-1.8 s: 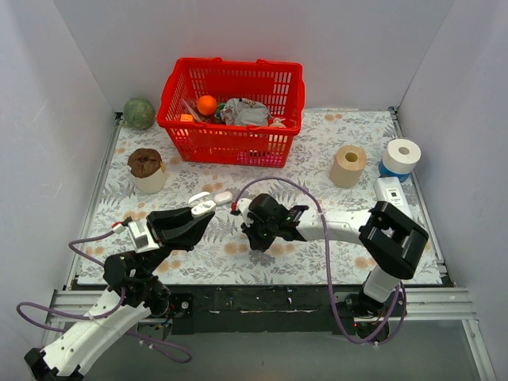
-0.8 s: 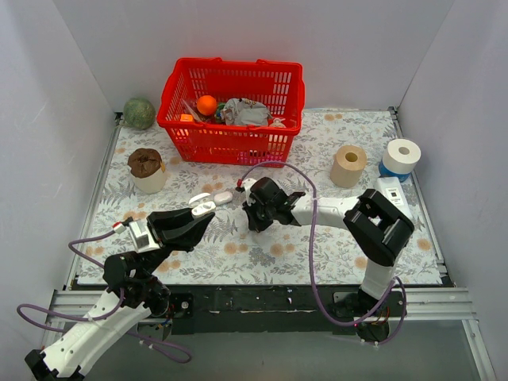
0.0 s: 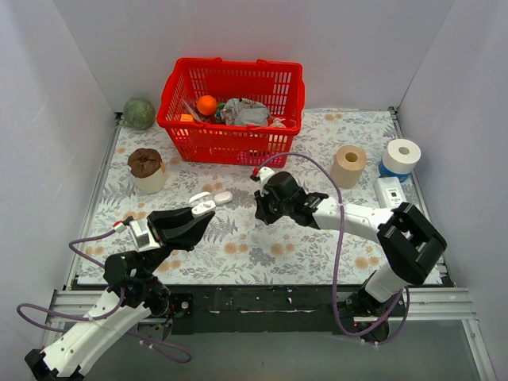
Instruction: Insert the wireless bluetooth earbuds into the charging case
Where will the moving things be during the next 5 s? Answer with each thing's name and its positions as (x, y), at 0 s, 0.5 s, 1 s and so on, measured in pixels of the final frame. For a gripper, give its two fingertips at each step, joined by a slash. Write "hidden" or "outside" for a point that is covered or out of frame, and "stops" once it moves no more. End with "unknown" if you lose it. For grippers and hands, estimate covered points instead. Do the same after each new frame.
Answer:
white open-lid charging case: (202, 204) (206, 203) (207, 203) (207, 203) (207, 204) (206, 204) (206, 205) (206, 205) (207, 204) (222, 178) (243, 145)
robot's left gripper: (208, 202)/(213, 210) (213, 202)/(217, 209) (213, 202)/(218, 210) (213, 202)/(218, 210) (213, 203)/(217, 210) (212, 203)/(217, 211) (211, 204)/(216, 211) (212, 204)/(216, 211) (212, 204)/(216, 211) (219, 188)/(224, 195) (248, 145)/(254, 153)
robot's right gripper: (256, 215)/(256, 215) (265, 229)/(265, 229) (259, 225)/(259, 225) (258, 221)/(258, 221) (256, 217)/(266, 210) (249, 225)/(258, 216) (248, 225)/(256, 216) (249, 224)/(253, 219) (255, 217)/(255, 217) (257, 168)/(257, 168) (280, 137)/(280, 137)

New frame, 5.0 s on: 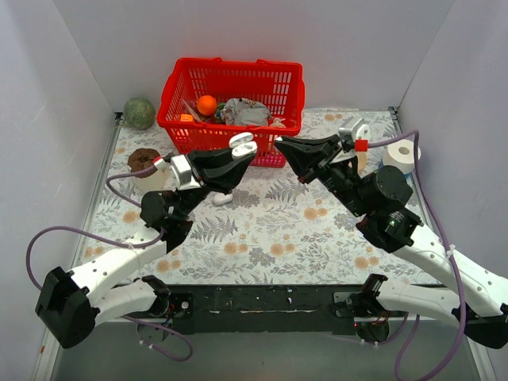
white open-lid charging case: (243, 145) (251, 144) (257, 145) (258, 148) stops
small white earbud: (279, 139) (270, 140) (264, 141) hidden hidden hidden hidden hidden hidden hidden hidden
robot's left gripper: (248, 145)/(253, 153) (262, 143)/(267, 151) (264, 145)/(268, 153) (265, 149)/(269, 156) stops
robot's right gripper: (280, 137)/(280, 137) (276, 136)/(276, 136) (263, 140)/(263, 140) (258, 141)/(258, 141) (256, 143)/(256, 143) (255, 144)/(256, 143) (254, 144)/(258, 139) (254, 143)/(257, 140) (252, 140)/(255, 137) (249, 140)/(252, 137) (248, 145)/(251, 142)

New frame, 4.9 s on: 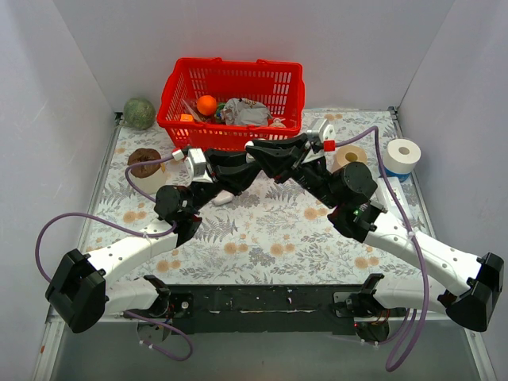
white open-lid charging case: (256, 152) (257, 151) (257, 150) (256, 148) (246, 151) (225, 161) (209, 171) (194, 182) (195, 184) stops
robot's left gripper: (263, 152)/(267, 159) (263, 152)/(267, 159) (263, 152)/(268, 159) (263, 152)/(267, 159) (252, 152)/(257, 158) (233, 159)/(240, 162) (209, 173)/(215, 177) (199, 181)/(206, 185) (203, 185)/(209, 188) stops
robot's right gripper: (248, 145)/(250, 141) (250, 146)/(253, 143) (250, 149)/(255, 143) (248, 155)/(256, 146) (260, 149)/(271, 140) (285, 179)/(297, 172) (278, 257)/(289, 251) (270, 278)/(285, 275) (275, 287)/(289, 286) (274, 287)/(284, 286) (278, 287)/(281, 286)

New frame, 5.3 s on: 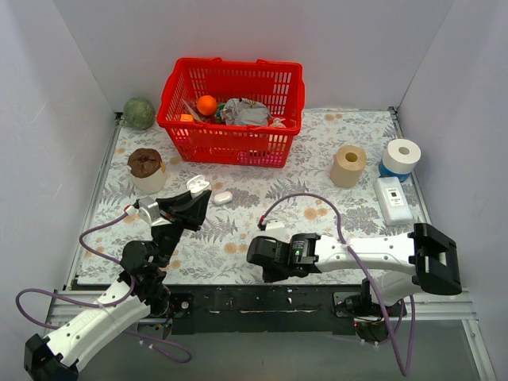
white open-lid charging case: (198, 186) (199, 186) (200, 187) (201, 188) (202, 190) (206, 190) stops
robot's left gripper: (204, 186)/(209, 189) (204, 187)/(210, 190) (206, 188)/(212, 191) (208, 188)/(214, 191) (207, 191)/(213, 195) (210, 193)/(216, 195) stops
robot's right gripper: (266, 276)/(269, 275) (272, 236)/(275, 235) (270, 228)/(274, 224) (275, 226)/(275, 226) (267, 235)/(267, 235) (268, 228)/(268, 228) (277, 224)/(277, 224) (290, 222)/(290, 222) (286, 217)/(295, 215) (277, 218)/(288, 216) (279, 220)/(289, 219)

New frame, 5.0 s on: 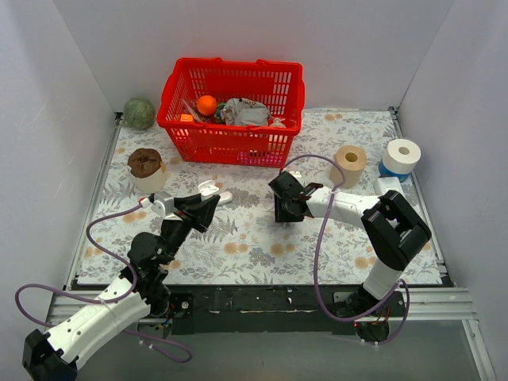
white open-lid charging case: (208, 189) (208, 189) (213, 187) (224, 183) (249, 169) stops
robot's left gripper: (212, 191)/(218, 194) (212, 191)/(218, 194) (213, 191)/(218, 194) (229, 185)/(234, 189) (254, 170)/(258, 176) (261, 164)/(265, 171) stops
robot's right gripper: (279, 219)/(289, 219) (281, 219)/(286, 219) (285, 219)/(289, 218) (281, 162)/(285, 160) (272, 158)/(276, 155) (251, 156)/(255, 152) (245, 158)/(249, 154) (245, 159)/(249, 155) stops

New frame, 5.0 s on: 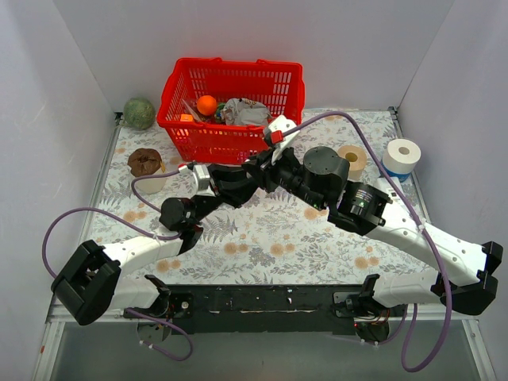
white open-lid charging case: (252, 167) (253, 164) (256, 152) (256, 150) (256, 150) (256, 150) (255, 150) (255, 150) (255, 150) hidden hidden
robot's left gripper: (262, 168)/(266, 175) (261, 164)/(265, 171) (263, 152)/(267, 160) (263, 151)/(267, 158) (263, 151)/(267, 158) (264, 151)/(268, 158) (263, 151)/(267, 158) (263, 151)/(267, 158) (263, 151)/(267, 158) (261, 152)/(265, 159) (258, 150)/(263, 157)
robot's right gripper: (243, 162)/(247, 158) (248, 158)/(252, 155) (248, 142)/(253, 138) (245, 143)/(250, 139) (248, 146)/(253, 142) (249, 147)/(254, 144) (246, 146)/(251, 142) (243, 149)/(248, 145) (239, 149)/(266, 132) (242, 143)/(274, 123) (235, 151)/(266, 131)

